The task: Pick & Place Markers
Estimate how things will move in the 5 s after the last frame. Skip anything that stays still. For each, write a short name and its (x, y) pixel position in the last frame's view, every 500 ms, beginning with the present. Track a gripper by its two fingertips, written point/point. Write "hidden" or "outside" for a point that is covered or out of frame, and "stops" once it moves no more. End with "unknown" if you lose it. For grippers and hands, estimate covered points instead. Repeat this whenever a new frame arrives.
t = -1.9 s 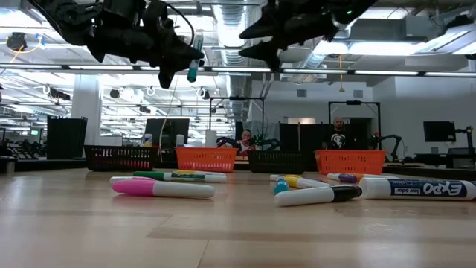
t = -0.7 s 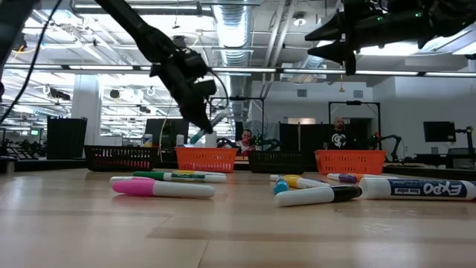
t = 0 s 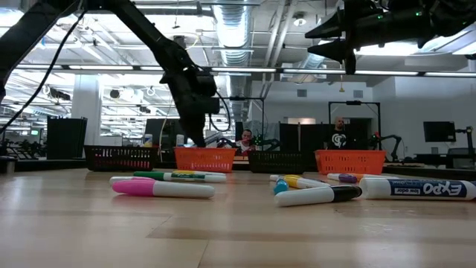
robot's left gripper: (203, 149)/(203, 149) (198, 154)/(198, 153) (204, 148)/(203, 146) (199, 52)/(197, 42) (169, 13)/outside (160, 24)/(154, 7) stops
robot's right gripper: (305, 37)/(307, 49) (305, 35)/(306, 47) (305, 36)/(306, 48) (305, 39)/(306, 51) (309, 12)/(306, 29) outside (405, 17)/(388, 37) (451, 74)/(423, 89) (431, 130)/(394, 140) (428, 170)/(388, 175) (407, 200)/(374, 200)

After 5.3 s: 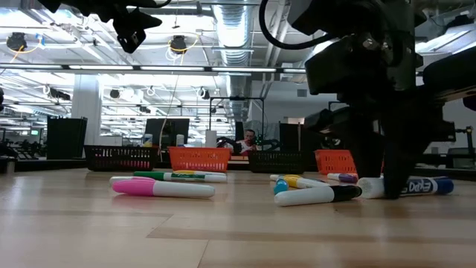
thick dark blue Expo marker: (405, 187) (404, 168) (406, 77) hidden hidden hidden (241, 0) (215, 1) (182, 2) (183, 4) (184, 6)
robot's left gripper: (160, 23)/(154, 6) (160, 23)/(155, 6) (161, 22)/(155, 6) (161, 21)/(155, 5) (161, 22)/(155, 5) (162, 20)/(155, 4) (169, 7)/outside (175, 5)/outside (185, 19)/(181, 6) (194, 13)/(192, 2) (196, 14)/(195, 9)
robot's right gripper: (387, 201)/(372, 200) (384, 190)/(373, 190) (378, 63)/(368, 70) outside outside outside outside outside outside outside outside

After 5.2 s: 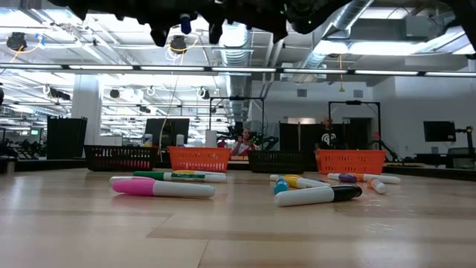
thick dark blue Expo marker: (184, 7) (178, 40) (180, 56) (199, 76) (207, 98) (207, 124) (207, 137) (205, 138) (203, 138) hidden hidden
robot's left gripper: (197, 16)/(196, 11) (188, 52)/(188, 49) (188, 68)/(188, 65) (205, 85)/(206, 83) (211, 106)/(211, 105) (205, 136)/(206, 135) (204, 149)/(204, 149) (200, 149)/(200, 149) (197, 150)/(197, 150) (200, 133)/(200, 132) (200, 64)/(200, 59)
robot's right gripper: outside outside/(209, 9) (254, 16)/(252, 26) (288, 33)/(287, 42) (311, 27)/(311, 37) (320, 31)/(321, 40) (333, 41)/(334, 49) (335, 38)/(335, 46) stops

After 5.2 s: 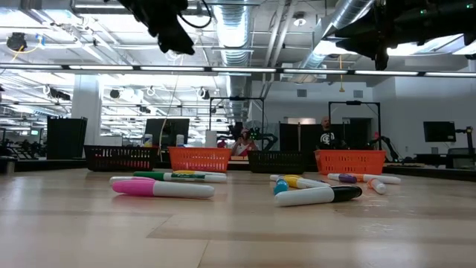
robot's left gripper: (193, 54)/(192, 47) (187, 38)/(184, 29) (178, 66)/(175, 56) (170, 76)/(165, 67) (188, 121)/(184, 116) (202, 132)/(200, 127) (196, 152)/(194, 149) (196, 163)/(194, 161) (193, 168)/(191, 166) (189, 187)/(186, 187) (189, 192)/(186, 193)

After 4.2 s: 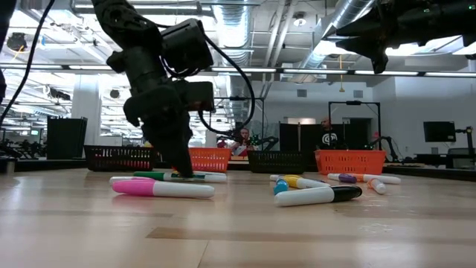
thin green Expo marker: (180, 177) (180, 177) (181, 177) (181, 172) (193, 140) (225, 80) (248, 48) (264, 42) (269, 39) (274, 47) (274, 46)
robot's left gripper: (191, 177)/(188, 176) (189, 192)/(185, 193) (188, 193)/(186, 193) (194, 183)/(193, 183) (208, 155)/(207, 155) (247, 68)/(248, 66) (258, 39)/(258, 37) (274, 32)/(275, 30) (275, 30)/(276, 28) (273, 34)/(274, 32) (273, 33)/(274, 32)
robot's right gripper: (336, 35)/(335, 45) (336, 36)/(335, 45) (336, 36)/(335, 45) (336, 36)/(335, 45) (336, 35)/(335, 45) (335, 33)/(335, 43) (331, 30)/(331, 40) (308, 23)/(308, 41) (281, 23)/(284, 39) (278, 24)/(282, 39) (282, 22)/(284, 39)

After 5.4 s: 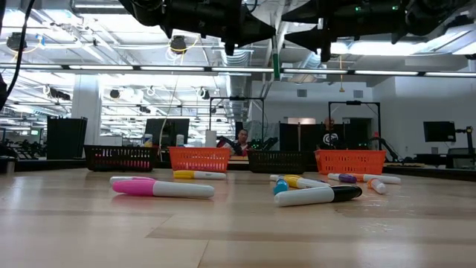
thin green Expo marker: (274, 46) (275, 46) (276, 45) (275, 45) (276, 45) (282, 49) (304, 67) (326, 84) (307, 96) (289, 107) (277, 114)
robot's left gripper: (274, 33)/(274, 31) (274, 33)/(275, 31) (275, 31)/(276, 29) (275, 32)/(275, 30) (275, 32)/(276, 29) (269, 26)/(272, 17) (249, 42)/(253, 34) (238, 77)/(242, 69) (235, 84)/(239, 75) (229, 91)/(234, 83) (209, 80)/(212, 72)
robot's right gripper: (281, 20)/(283, 36) (268, 16)/(270, 33) (268, 19)/(270, 32) (269, 25)/(269, 27) (269, 24)/(269, 25) (275, 30)/(276, 31) (301, 48)/(301, 48) (313, 70)/(313, 70) (304, 68)/(305, 68) (272, 85)/(272, 85) (262, 116)/(262, 116)

